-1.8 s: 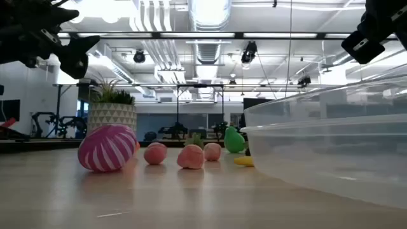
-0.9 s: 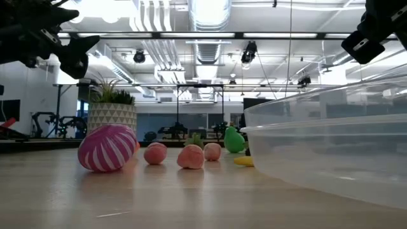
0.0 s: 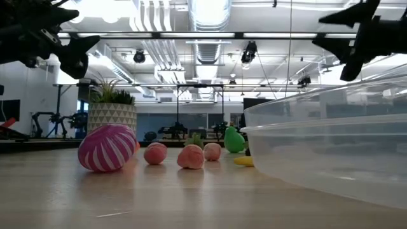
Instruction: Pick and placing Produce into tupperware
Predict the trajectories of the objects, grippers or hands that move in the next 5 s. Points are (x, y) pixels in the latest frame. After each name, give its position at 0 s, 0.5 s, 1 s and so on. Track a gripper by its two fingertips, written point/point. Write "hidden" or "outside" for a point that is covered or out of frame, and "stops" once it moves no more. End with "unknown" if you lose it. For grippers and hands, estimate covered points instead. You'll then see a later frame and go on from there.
robot's left gripper: (94, 38)/(74, 15) (93, 28)/(73, 5) outside (95, 11)/outside (92, 80)/(79, 58) (92, 77)/(78, 54) (92, 74)/(78, 50) (91, 76)/(77, 52) stops
robot's right gripper: (317, 23)/(311, 42) (320, 25)/(315, 46) (294, 4)/(298, 22) (278, 75)/(284, 76) (251, 75)/(254, 75) (249, 85)/(258, 86) (243, 111)/(246, 112) (230, 121)/(232, 120) (229, 139)/(233, 137) (229, 143)/(235, 140) (230, 142)/(236, 139)

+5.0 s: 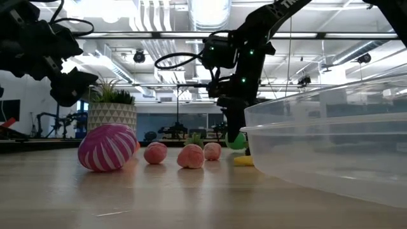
green toy pear: (235, 137) (258, 93) (297, 69) (347, 104) (374, 135) (378, 133) (378, 133) (380, 133) (384, 133) (393, 132) (393, 132)
clear plastic tupperware: (335, 139) (335, 139) (335, 139) (336, 139) (338, 139) (338, 139) (339, 139) (340, 139) (342, 139) (348, 139) (348, 139)
robot's right gripper: (230, 142)/(236, 139) (246, 119)/(251, 118) (294, 62)/(301, 74) (337, 113)/(346, 116) (338, 102)/(355, 110) (266, 76)/(267, 84) (259, 133)/(252, 132) (244, 141)/(241, 140) (252, 149)/(249, 147) (265, 162)/(260, 159) (265, 169)/(261, 166)

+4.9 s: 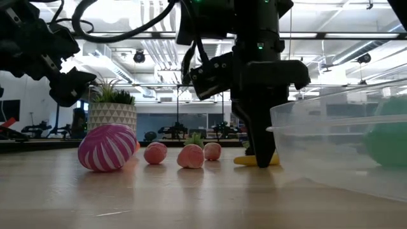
yellow toy banana: (256, 160) (262, 123) (267, 87) (272, 50) (346, 122) (391, 166) stops
red toy strawberry: (260, 149) (260, 149) (260, 149) (260, 149) (260, 149) (260, 149) (260, 149) (260, 149) (263, 149) (267, 148) (276, 116)
robot's right gripper: (264, 169)/(260, 165) (262, 168)/(261, 167) (256, 156)/(256, 156) (278, 54)/(280, 57) outside (285, 90)/(299, 93) (253, 116)/(274, 121) (245, 132)/(264, 134) (249, 147)/(270, 147) (261, 157)/(278, 156) (256, 144)/(271, 145)

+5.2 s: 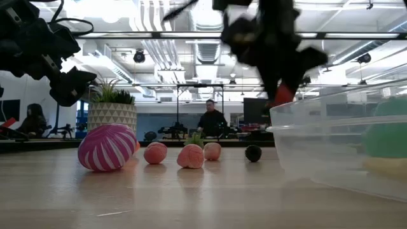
red toy strawberry: (195, 144) (195, 144) (195, 144) (195, 144) (195, 144) (195, 144) (195, 144) (195, 144) (197, 144) (200, 144) (200, 131)
robot's right gripper: (275, 100)/(288, 103) outside outside (274, 88)/(301, 95) (193, 102)/(215, 116) (189, 132)/(211, 138) (187, 137)/(208, 141) (180, 141)/(203, 145) (186, 146)/(205, 148) (191, 150)/(209, 151) (191, 141)/(204, 142)

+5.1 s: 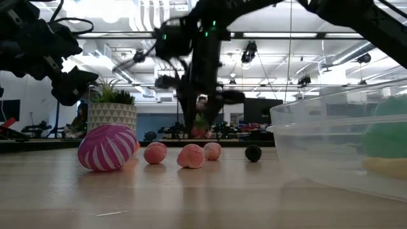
red toy strawberry: (200, 127) (235, 54) (312, 13) (357, 94) (343, 147) (324, 149) stops
dark toy blackberry: (253, 153) (253, 153) (253, 153) (253, 153) (253, 153) (253, 153) (253, 153) (254, 153) (255, 153) (256, 149) (259, 132)
robot's right gripper: (190, 131)/(203, 132) (226, 59)/(238, 64) (308, 19)/(319, 29) (343, 110)/(358, 110) (333, 131)/(357, 130) (269, 82)/(301, 89) (243, 132)/(268, 134) (243, 151)/(260, 151) (244, 159)/(259, 158) (247, 159)/(256, 158) (248, 158)/(257, 158)

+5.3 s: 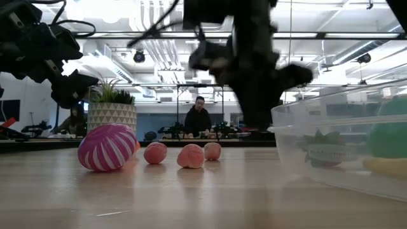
dark toy blackberry: (261, 122) (350, 85) (367, 107) (345, 146) (339, 156) stops
small pink round fruit: (212, 151) (212, 151) (212, 151) (212, 151) (212, 151) (212, 151) (213, 151) (214, 151) (215, 135) (268, 90) (371, 33)
robot's right gripper: (254, 128)/(264, 128) (354, 44)/(369, 47) (346, 113)/(360, 112) (331, 112)/(357, 111) (236, 100)/(257, 104) (220, 131)/(238, 134) (208, 148)/(225, 150) (210, 153)/(222, 153) (208, 153)/(218, 154) (234, 89)/(242, 92) (403, 36)/outside

